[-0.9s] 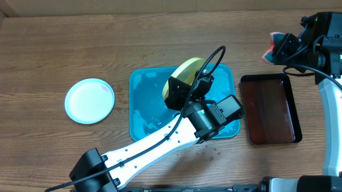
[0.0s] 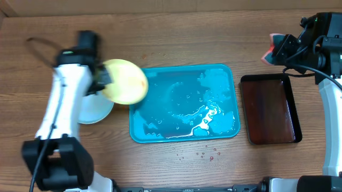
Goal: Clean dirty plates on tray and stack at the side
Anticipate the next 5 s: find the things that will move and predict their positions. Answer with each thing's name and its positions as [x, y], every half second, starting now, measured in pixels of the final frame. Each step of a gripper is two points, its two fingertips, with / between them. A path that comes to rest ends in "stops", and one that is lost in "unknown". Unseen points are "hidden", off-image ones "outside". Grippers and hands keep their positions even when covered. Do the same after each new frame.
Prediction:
yellow plate: [124, 82] [89, 97] [89, 101] stops
red and green sponge: [273, 50] [273, 51] [278, 63] [271, 80] [264, 98] [263, 101] stops
left gripper: [108, 75]/[108, 79] [72, 102]/[69, 105] [73, 97]/[83, 108] [104, 87]/[110, 102] [135, 77]/[136, 95] [141, 75]/[141, 94] stops
right gripper: [272, 54]/[276, 46] [271, 55]/[275, 47] [275, 66]/[278, 58] [267, 81]/[274, 77] [260, 96]/[269, 95] [273, 85]/[284, 89] [292, 68]/[304, 75] [310, 51]/[324, 62] [287, 72]/[307, 77] [264, 92]/[289, 92] [246, 108]/[276, 105]

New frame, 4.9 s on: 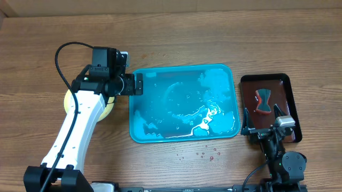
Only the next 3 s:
left gripper: [141, 75]/[141, 94] [141, 75]/[141, 94] [134, 67]/[135, 88] [107, 94]/[128, 103] [90, 111]/[123, 113] stops

